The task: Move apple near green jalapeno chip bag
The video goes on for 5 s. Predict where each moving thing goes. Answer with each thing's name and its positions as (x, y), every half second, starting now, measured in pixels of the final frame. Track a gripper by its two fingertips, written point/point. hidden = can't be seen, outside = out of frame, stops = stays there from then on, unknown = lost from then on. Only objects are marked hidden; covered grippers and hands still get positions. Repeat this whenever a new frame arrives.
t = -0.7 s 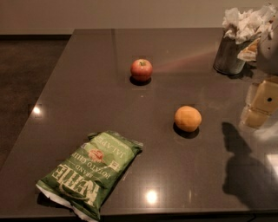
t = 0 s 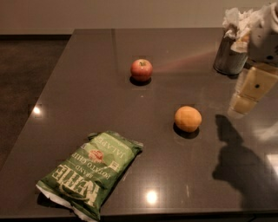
red apple: (142, 70) (142, 70) (142, 70) (142, 70) (142, 70) (142, 70) (141, 70) (141, 70) (141, 68) (133, 76) (122, 88)
robot gripper: (233, 115)/(232, 48) (205, 99)/(208, 47) (177, 83)/(183, 46) (154, 74)/(165, 46) (145, 77)/(157, 50) (135, 80)/(149, 54) (134, 81)/(145, 59) (136, 80)/(142, 63) (137, 79)/(140, 62) (132, 90)/(130, 68) (126, 102)/(116, 79)

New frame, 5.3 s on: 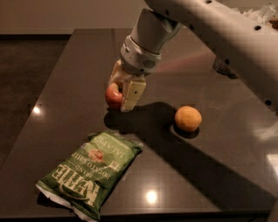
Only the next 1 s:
red apple: (119, 96) (117, 105) (114, 112)
robot gripper: (125, 111)/(111, 85) (124, 120)/(107, 96) (122, 126)/(104, 103)

